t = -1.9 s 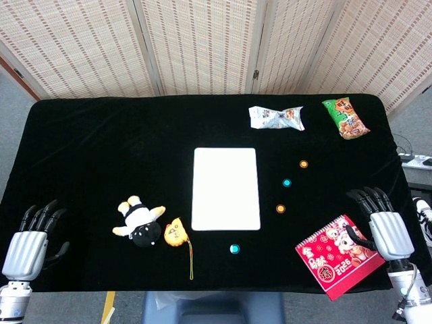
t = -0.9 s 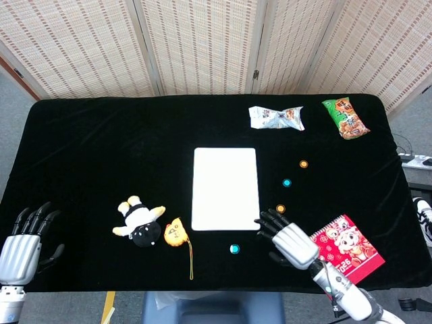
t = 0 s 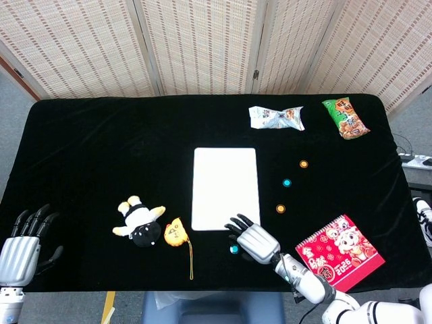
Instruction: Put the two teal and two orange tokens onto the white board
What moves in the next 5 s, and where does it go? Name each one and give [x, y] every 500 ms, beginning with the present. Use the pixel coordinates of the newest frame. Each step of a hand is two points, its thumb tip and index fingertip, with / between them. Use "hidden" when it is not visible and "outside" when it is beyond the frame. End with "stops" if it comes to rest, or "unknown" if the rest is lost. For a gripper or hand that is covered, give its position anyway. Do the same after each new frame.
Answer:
teal token: [235, 249] [235, 249] [234, 249] [237, 232] [236, 213] [234, 207] stops
teal token: [287, 183] [287, 183] [287, 183] [287, 183] [287, 183] hidden hidden [287, 183] [287, 183] [287, 184] [276, 190]
right robot hand: [242, 254]/[229, 237] [239, 254]/[227, 238] [238, 254]/[229, 242] [240, 238]/[232, 227] [238, 218]/[231, 207] [258, 203]/[251, 189] [282, 192]/[276, 175] [294, 190]/[290, 174] [289, 190]/[286, 177] [288, 189]/[285, 178] [277, 195]/[273, 184]

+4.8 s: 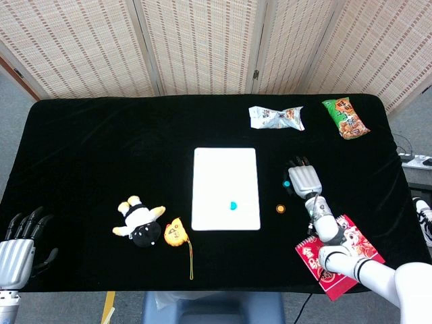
teal token: [287, 184] [259, 198] [237, 215] stops
orange token: [281, 209] hidden [281, 209] [281, 209] [281, 209] [281, 209] [281, 209] [281, 209] [278, 205] [273, 194] [252, 178]
right robot hand: [288, 189]/[285, 178] [261, 204]/[255, 193] [241, 220]/[232, 210] [240, 221]/[231, 211] [240, 220]/[228, 207] [257, 217]/[244, 199] [283, 216]/[275, 201] [285, 215]/[279, 203] [282, 210]/[277, 199] [276, 199]/[272, 188] [255, 183]/[250, 172]

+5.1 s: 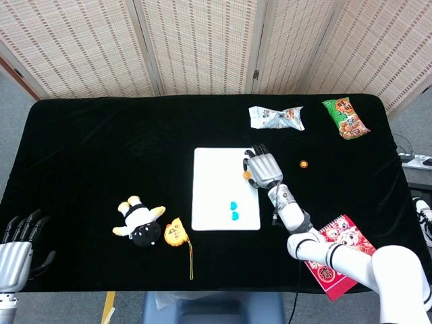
orange token: [247, 175] [240, 169] stops
orange token: [304, 164] [304, 164] [304, 164] [304, 164] [304, 164] [304, 164] [301, 166] [287, 167] [254, 175] [243, 178] [242, 178]
right robot hand: [250, 180]/[245, 169] [248, 172]/[241, 146] [281, 168]/[278, 146] [300, 170]/[299, 153] [303, 171]/[301, 156] [305, 170]/[304, 158] [303, 171]/[301, 160] [289, 173]/[287, 161] [257, 181]/[252, 169] [247, 182]/[241, 171] [246, 182]/[240, 169]

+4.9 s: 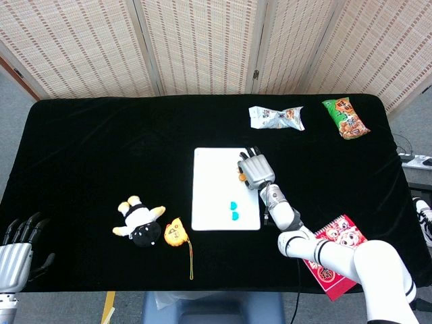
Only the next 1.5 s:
left robot hand: [53, 254]/[49, 219] [53, 254]/[48, 219] [58, 249]/[54, 215] [65, 246]/[63, 211]
right robot hand: [246, 182]/[240, 171] [246, 182]/[238, 164] [270, 175]/[263, 155] [315, 192]/[310, 161]

